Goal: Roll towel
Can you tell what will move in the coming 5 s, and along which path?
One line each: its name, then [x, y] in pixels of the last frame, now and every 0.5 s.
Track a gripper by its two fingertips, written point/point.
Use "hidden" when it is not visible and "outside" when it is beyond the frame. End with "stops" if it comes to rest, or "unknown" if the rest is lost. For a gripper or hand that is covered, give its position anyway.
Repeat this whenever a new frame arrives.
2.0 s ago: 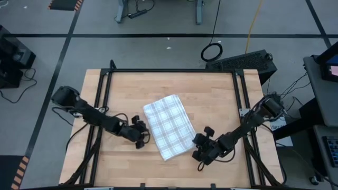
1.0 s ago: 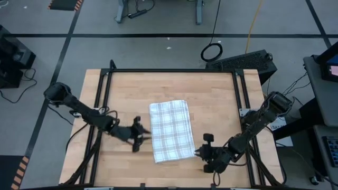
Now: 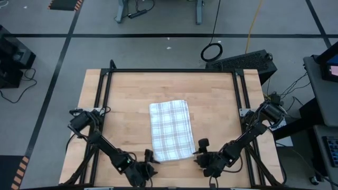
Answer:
white plaid towel: [172, 131] [172, 130] [172, 131] [173, 136] [174, 140] [178, 139] [176, 140] [178, 138] stops
robot's left gripper: [160, 163]/[158, 173] [159, 160]/[158, 169] [157, 155]/[157, 162] [155, 161]/[155, 162] [152, 167]/[152, 167] [151, 163]/[150, 164] [149, 159]/[148, 160] [153, 157]/[153, 157] stops
robot's right gripper: [194, 160]/[193, 154] [193, 157]/[192, 152] [192, 157]/[192, 156] [192, 163]/[192, 163] [191, 171]/[191, 170] [191, 171]/[191, 170] [191, 170]/[191, 169] [194, 176]/[193, 168] [187, 175]/[188, 167] [188, 170]/[189, 165] [189, 165]/[189, 165]

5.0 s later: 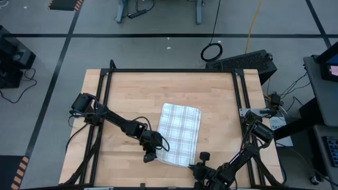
robot's left gripper: [156, 157]/[156, 158] [157, 153]/[155, 159] [166, 157]/[164, 170] [166, 153]/[166, 165] [167, 153]/[166, 166] [164, 158]/[164, 162] [163, 162]/[163, 163] [164, 159]/[164, 159] [164, 159]/[164, 159] [164, 159]/[164, 160] [159, 160]/[157, 167]
robot's right gripper: [189, 165]/[189, 165] [190, 164]/[190, 164] [184, 163]/[184, 163] [185, 158]/[185, 158] [186, 159]/[186, 159] [186, 160]/[186, 160] [186, 165]/[187, 164] [186, 174]/[187, 164] [181, 171]/[182, 163] [182, 164]/[182, 164] [185, 162]/[185, 162]

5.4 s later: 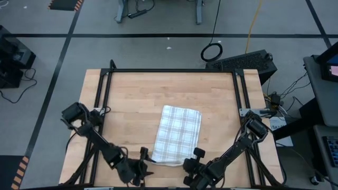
white plaid towel: [177, 136] [177, 138] [176, 142] [180, 144] [183, 146] [185, 140] [185, 139] [186, 139] [184, 138] stops
robot's left gripper: [157, 162]/[154, 173] [158, 159]/[155, 167] [157, 167]/[156, 168] [157, 164]/[157, 164] [154, 163]/[154, 163] [158, 156]/[158, 157] [160, 153]/[160, 153] [161, 152]/[161, 152] [161, 151]/[162, 151] [156, 159]/[157, 159] [158, 157]/[157, 159]
robot's right gripper: [184, 162]/[184, 162] [183, 164]/[183, 164] [185, 171]/[185, 171] [186, 175]/[186, 175] [185, 181]/[185, 181] [185, 173]/[185, 173] [186, 175]/[187, 167] [183, 176]/[184, 167] [186, 170]/[187, 167] [188, 169]/[188, 169] [187, 171]/[187, 170]

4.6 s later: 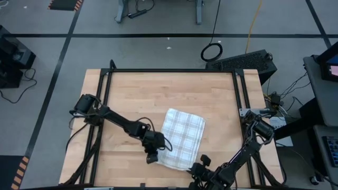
white plaid towel: [181, 139] [183, 138] [182, 137] [182, 136] [182, 136] [181, 137] [181, 138] [183, 135] [183, 134] stops
robot's left gripper: [156, 160]/[156, 161] [157, 157]/[156, 160] [160, 158]/[157, 165] [162, 157]/[159, 164] [164, 153]/[162, 160] [160, 158]/[160, 158] [160, 152]/[160, 152] [161, 149]/[161, 150] stops
robot's right gripper: [188, 170]/[188, 170] [187, 170]/[187, 170] [186, 167]/[186, 167] [185, 166]/[185, 165] [184, 165]/[184, 165] [184, 166]/[184, 165] [186, 172]/[187, 167] [180, 174]/[180, 166] [175, 167]/[175, 160] [177, 158]/[179, 153] [180, 175]/[180, 166]

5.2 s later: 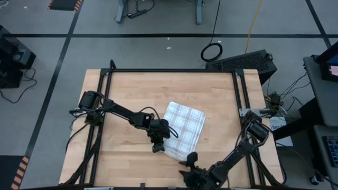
robot's left gripper: [164, 150]/[164, 150] [164, 149]/[164, 150] [164, 148]/[164, 149] [164, 142]/[163, 146] [158, 151]/[156, 156] [158, 146]/[157, 150] [161, 142]/[159, 146] [157, 142]/[156, 145] [155, 148]/[153, 155] [156, 152]/[153, 158] [157, 146]/[154, 152]
robot's right gripper: [179, 170]/[179, 162] [179, 160]/[180, 152] [181, 155]/[183, 149] [182, 154]/[182, 152] [180, 156]/[181, 155] [179, 157]/[179, 155] [179, 158]/[179, 156] stops

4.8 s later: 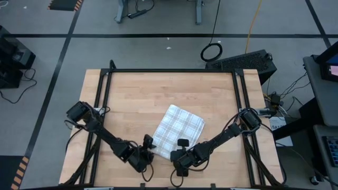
robot's left gripper: [156, 146]/[154, 152] [156, 150]/[155, 151] [155, 154]/[154, 155] [156, 153]/[156, 153] [157, 150]/[157, 152] [159, 143]/[157, 150] [161, 152]/[158, 163] [159, 148]/[157, 155] [155, 152]/[155, 153] stops
robot's right gripper: [177, 159]/[178, 158] [178, 160]/[178, 158] [184, 162]/[184, 154] [180, 161]/[180, 153] [180, 157]/[181, 151] [181, 156]/[181, 156] [181, 157]/[181, 157] [180, 158]/[181, 157] [182, 161]/[182, 157] [183, 166]/[183, 156] [182, 157]/[182, 147]

